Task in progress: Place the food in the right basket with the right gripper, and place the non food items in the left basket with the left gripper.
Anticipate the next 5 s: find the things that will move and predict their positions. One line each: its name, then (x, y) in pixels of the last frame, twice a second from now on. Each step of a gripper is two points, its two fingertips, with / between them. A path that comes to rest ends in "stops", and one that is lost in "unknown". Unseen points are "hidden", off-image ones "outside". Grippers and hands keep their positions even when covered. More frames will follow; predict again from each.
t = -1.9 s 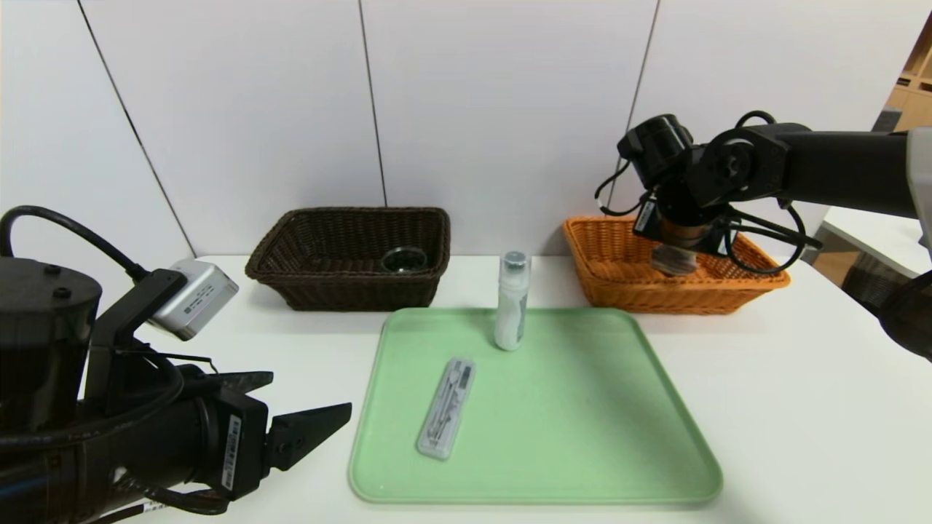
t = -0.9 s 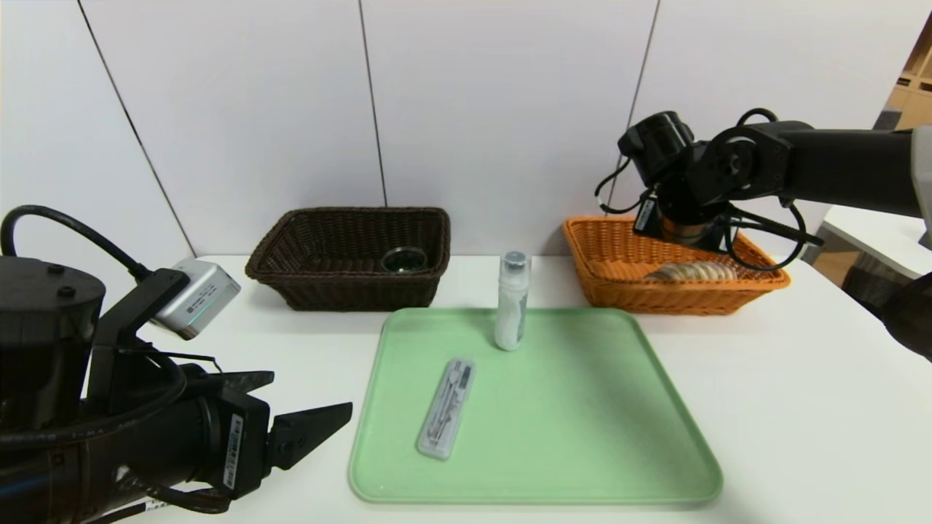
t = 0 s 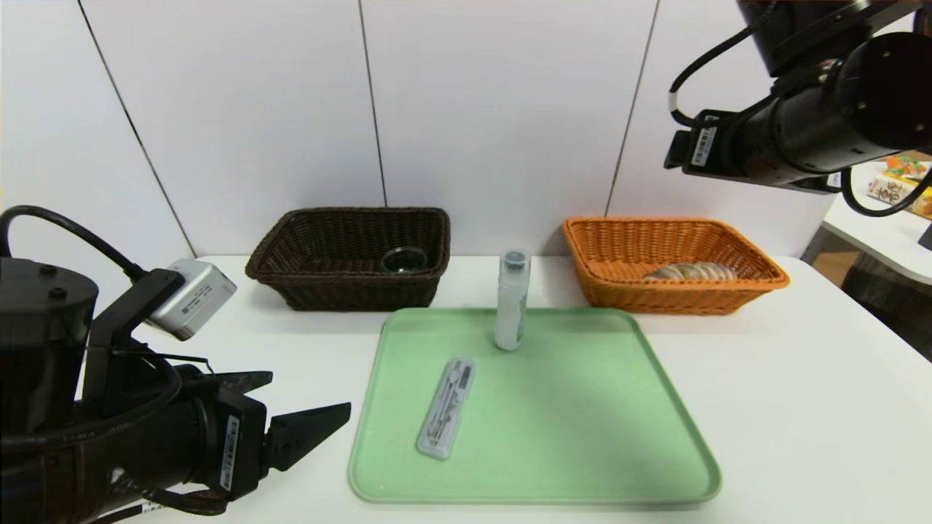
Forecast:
robot's left gripper: (269, 380)/(345, 407) (262, 383)/(338, 412) (258, 385)/(334, 415) (260, 388)/(335, 419) (274, 404)/(347, 447) (382, 368)/(459, 413) (474, 318)/(548, 352) (470, 301)/(536, 328) (480, 294)/(542, 320) (477, 286)/(535, 310) (490, 286)/(520, 298)
robot's right gripper: (674, 165)/(771, 177) (659, 176)/(755, 174) (679, 246)/(766, 225) (777, 390)/(858, 349) (831, 441)/(912, 393) (847, 456)/(928, 405) (850, 466)/(928, 412) (848, 470)/(924, 414) (845, 472)/(921, 416) (838, 482)/(914, 425) (834, 488)/(908, 430)

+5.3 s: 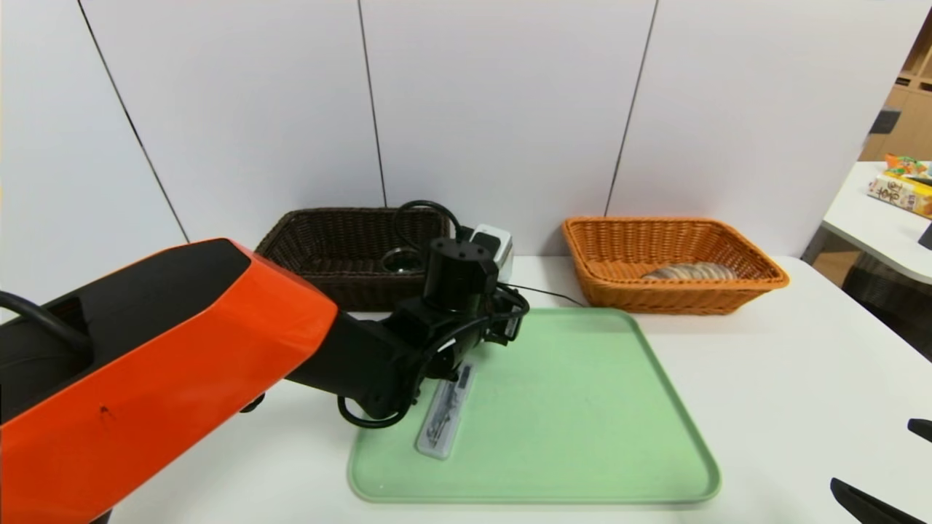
white bottle: (498, 293) (464, 256) (430, 219) (389, 181) (355, 186) (351, 214) (363, 232) (384, 245) (382, 250) (381, 255) (380, 258)
robot's left gripper: (493, 281)/(515, 290) (489, 268)/(513, 278) (453, 238)/(478, 249) (384, 175)/(408, 183) (357, 187)/(377, 194) (353, 218)/(372, 223) (350, 230)/(378, 237) (339, 227)/(381, 238) (317, 208)/(371, 222) (328, 278)/(390, 304) (347, 361)/(423, 397)
robot's right gripper: (833, 489)/(907, 430) (825, 486)/(900, 429) (819, 484)/(894, 428) (816, 482)/(891, 426) (813, 481)/(888, 425) (809, 480)/(884, 424) (806, 476)/(882, 420) (803, 471)/(879, 416) (793, 451)/(869, 398) (780, 441)/(856, 390) (781, 441)/(857, 389)

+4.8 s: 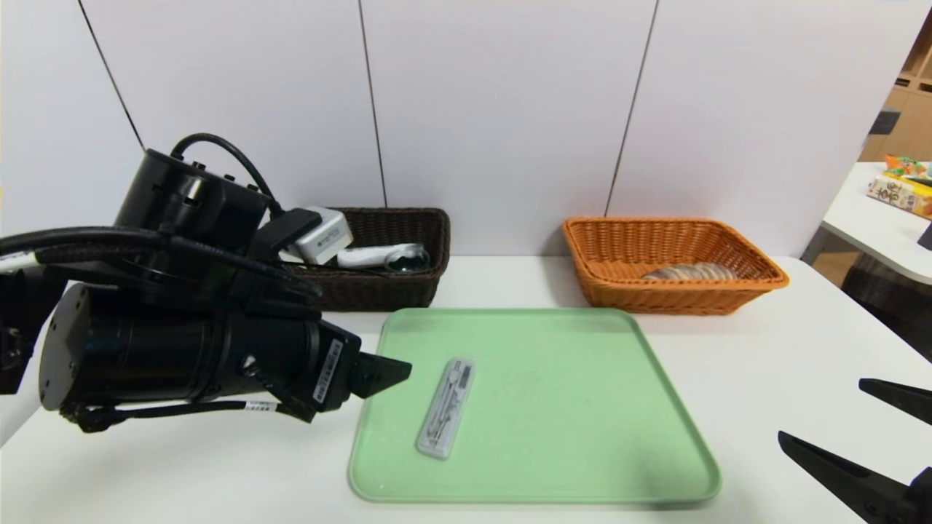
clear plastic compass case: (446, 408) (446, 408) (446, 408) (446, 408) (446, 408) (445, 408) (440, 408) (435, 406) (435, 385) (420, 314) (392, 234)
robot's left gripper: (337, 337)/(408, 370) (367, 368)/(445, 399) (395, 379)/(471, 401) (410, 394)/(484, 413) (408, 398)/(480, 418) (412, 399)/(483, 419) (421, 407)/(466, 419) (424, 410)/(447, 418) (423, 395)/(446, 404) (407, 321)/(429, 338) (361, 231)/(376, 254)
robot's right gripper: (780, 441)/(857, 390) (782, 439)/(860, 387) (783, 436)/(861, 384) (784, 431)/(863, 379) (788, 430)/(867, 378) (791, 426)/(870, 374) (793, 420)/(874, 369) (795, 417)/(876, 367) (798, 416)/(879, 366) (799, 417)/(881, 367) (804, 422)/(886, 371)

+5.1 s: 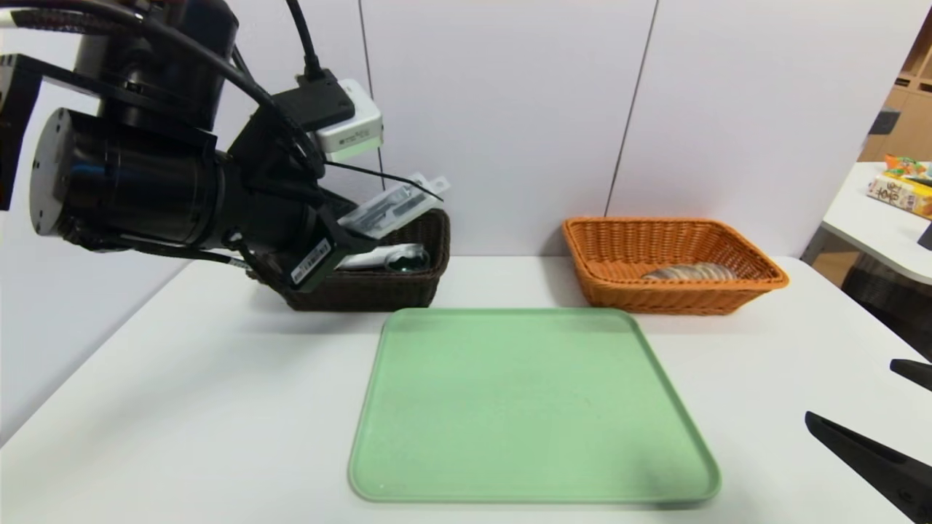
clear plastic compass case: (383, 214) (373, 192) (371, 214) (377, 246) (376, 257) (371, 241) (368, 244) (366, 253) (364, 262) stops
robot's left gripper: (359, 215)/(374, 238) (351, 192)/(361, 215) (358, 212)/(363, 231) (363, 242)/(368, 260) (357, 254)/(361, 271) (359, 237)/(363, 254) (357, 222)/(362, 239) (354, 212)/(365, 253) (357, 180)/(380, 235) (326, 170)/(386, 219) (216, 261)/(293, 313)
robot's right gripper: (806, 422)/(887, 371) (814, 424)/(896, 372) (819, 424)/(901, 372) (827, 424)/(909, 373) (829, 427)/(912, 375) (828, 429)/(911, 377) (827, 426)/(910, 375) (830, 425)/(913, 374) (835, 425)/(919, 374) (847, 408)/outside (860, 398)/outside

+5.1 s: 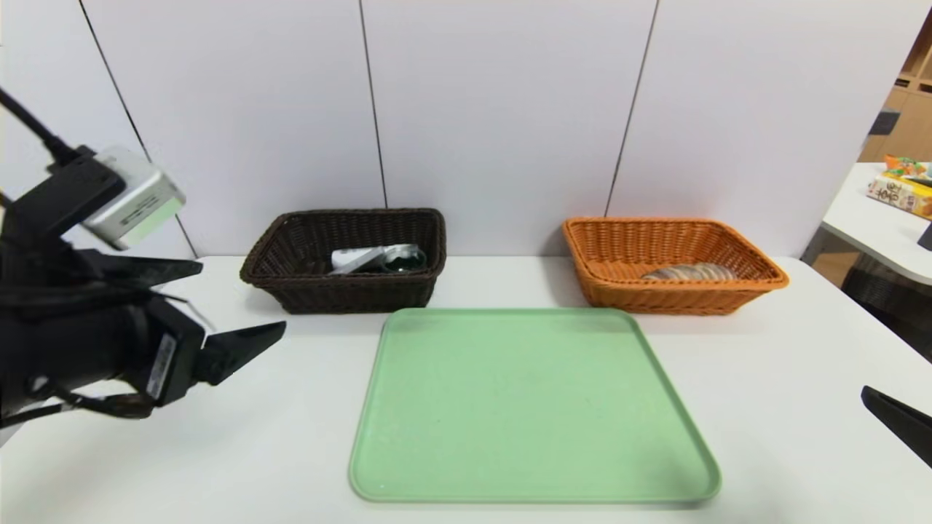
robot's left gripper: (198, 274)/(278, 326) (91, 356)/(185, 409) outside/(84, 450) outside/(31, 484) outside/(31, 523) outside outside outside outside outside outside
robot's right gripper: (863, 396)/outside (907, 393)/outside outside outside outside outside outside outside outside outside outside

